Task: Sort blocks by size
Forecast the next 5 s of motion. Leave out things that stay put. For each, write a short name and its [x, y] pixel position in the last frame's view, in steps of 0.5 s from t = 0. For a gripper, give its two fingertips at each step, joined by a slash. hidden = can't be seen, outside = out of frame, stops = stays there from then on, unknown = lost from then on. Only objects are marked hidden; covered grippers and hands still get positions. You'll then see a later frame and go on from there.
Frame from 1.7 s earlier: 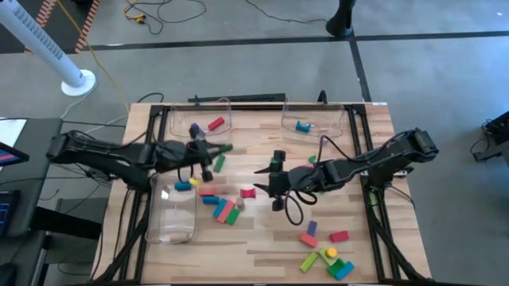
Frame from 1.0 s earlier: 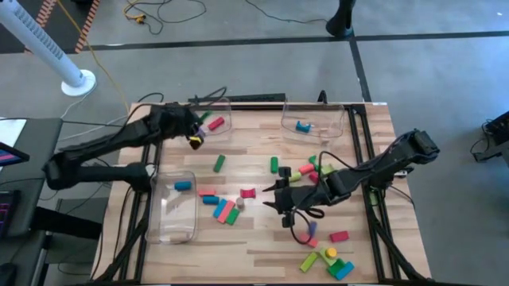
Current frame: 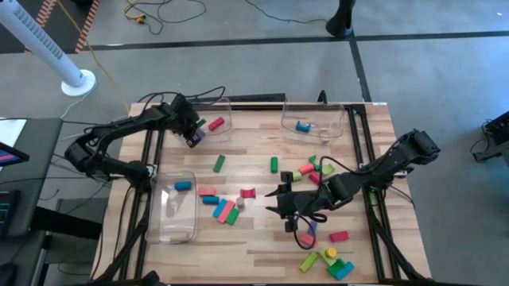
robot's left gripper: [193, 130]/[195, 132] [193, 130]/[194, 132] [192, 124]/[197, 130] [204, 122]/[208, 130] [222, 155]/[222, 164] [231, 182]/[229, 191] [240, 193]/[237, 202] [242, 196]/[239, 205] stops
robot's right gripper: [266, 208]/[265, 196] [266, 208]/[265, 196] [266, 208]/[265, 196] [266, 208]/[265, 196] [267, 208]/[266, 195] [272, 212]/[271, 200] [275, 215]/[274, 203] stops

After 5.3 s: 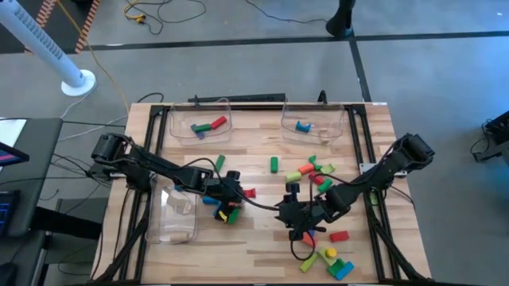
plain wooden cylinder: hidden hidden [240, 197] [244, 198] [246, 198] [247, 198] [247, 197] [246, 196] [244, 196] [239, 192] [229, 200]
robot's left gripper: [245, 195]/[242, 207] [244, 197]/[242, 204] [247, 193]/[245, 200] [243, 192]/[241, 200] [245, 192]/[242, 200] [245, 192]/[242, 200] [246, 192]/[244, 200] [246, 192]/[243, 200] [242, 185]/[238, 198] [230, 184]/[225, 197] [228, 193]/[222, 205]
robot's right gripper: [276, 218]/[275, 206] [275, 218]/[275, 206] [274, 215]/[275, 203] [259, 206]/[260, 194] [252, 206]/[253, 193] [247, 205]/[248, 190] [243, 203]/[243, 191] [243, 201]/[243, 192] [243, 202]/[243, 192] [236, 200]/[236, 191] [226, 209]/[225, 199]

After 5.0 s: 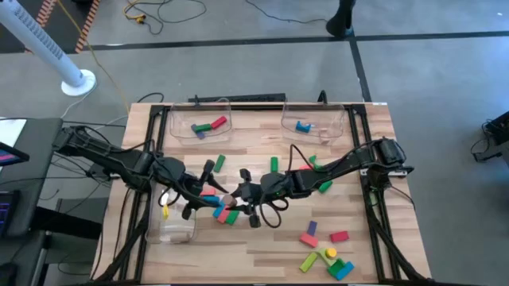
plain wooden cylinder: [229, 200] [229, 200] [229, 199] [229, 201] [219, 199] [202, 200] [185, 200] [184, 206] [186, 213] [187, 218] [187, 219]
robot's left gripper: [228, 193]/[222, 205] [231, 197]/[225, 209] [235, 199]/[230, 210] [233, 201]/[229, 208] [220, 197]/[216, 205] [196, 191]/[193, 198] [185, 196]/[183, 203] [185, 196]/[184, 203] [188, 189]/[186, 200] [209, 186]/[206, 199] [221, 200]/[216, 212]
robot's right gripper: [226, 209]/[225, 199] [226, 207]/[224, 198] [226, 207]/[225, 197] [226, 207]/[225, 197] [227, 208]/[225, 195] [236, 209]/[235, 197] [249, 214]/[247, 203] [257, 222]/[254, 210] [260, 223]/[258, 212] [261, 224]/[259, 212] [267, 219]/[265, 207]

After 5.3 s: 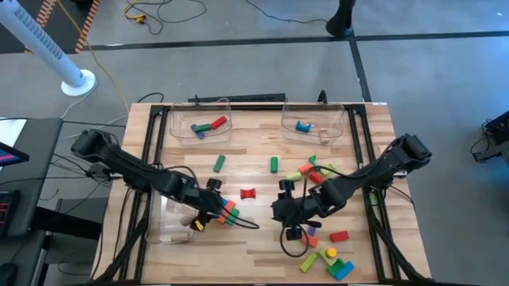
plain wooden cylinder: [187, 220] [188, 227] [190, 231] [190, 228] [189, 225] [186, 222] [175, 222] [170, 226] [167, 228] [165, 231] [165, 231]
clear plastic bin: [173, 207] [174, 226] [176, 233] [177, 234] [177, 234] [175, 232] [164, 223] stops
blue cylinder: hidden [171, 207] [179, 212] hidden hidden hidden hidden hidden hidden hidden [177, 197]
plain wooden cylinder: [179, 237] [190, 241] [194, 240] [195, 240] [195, 240] [190, 240] [166, 242] [157, 245] stops
robot's left gripper: [224, 206]/[219, 217] [222, 212]/[217, 222] [224, 212]/[219, 223] [210, 194]/[207, 206] [181, 189]/[181, 201] [172, 187]/[172, 195] [178, 189]/[177, 190] [178, 183]/[177, 190] [189, 182]/[187, 192] [213, 193]/[210, 203] [215, 203]/[210, 212]

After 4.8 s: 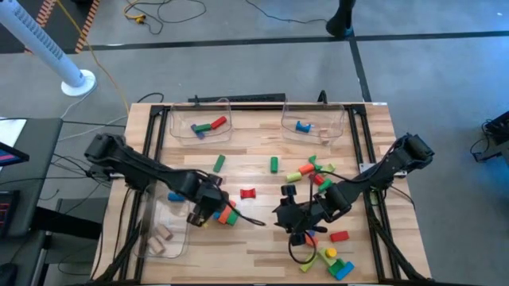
robot's left gripper: [214, 200]/[210, 210] [222, 205]/[215, 216] [219, 212]/[212, 223] [224, 213]/[218, 224] [231, 213]/[224, 224] [222, 199]/[219, 211] [222, 204]/[221, 215] [225, 198]/[222, 209] [225, 194]/[219, 204] [227, 192]/[225, 204] [223, 198]/[222, 209]

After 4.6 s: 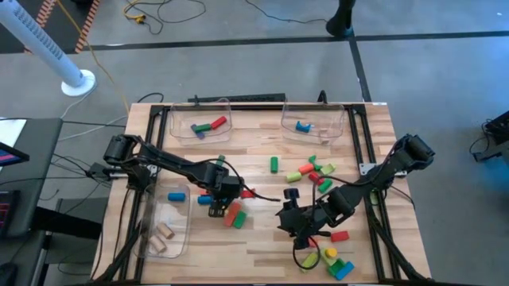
robot's left gripper: [225, 193]/[224, 205] [223, 198]/[222, 210] [222, 195]/[221, 202] [225, 195]/[223, 200] [230, 192]/[228, 197] [230, 202]/[228, 207] [238, 204]/[235, 209] [237, 208]/[234, 213] [236, 211]/[232, 216] stops
robot's right gripper: [278, 227]/[276, 215] [278, 227]/[276, 214] [278, 227]/[276, 214] [278, 220]/[277, 207] [288, 210]/[289, 198] [292, 211]/[293, 200] [288, 214]/[289, 204] [269, 223]/[266, 210] [248, 225]/[246, 211] [242, 223]/[239, 209] [236, 225]/[233, 214]

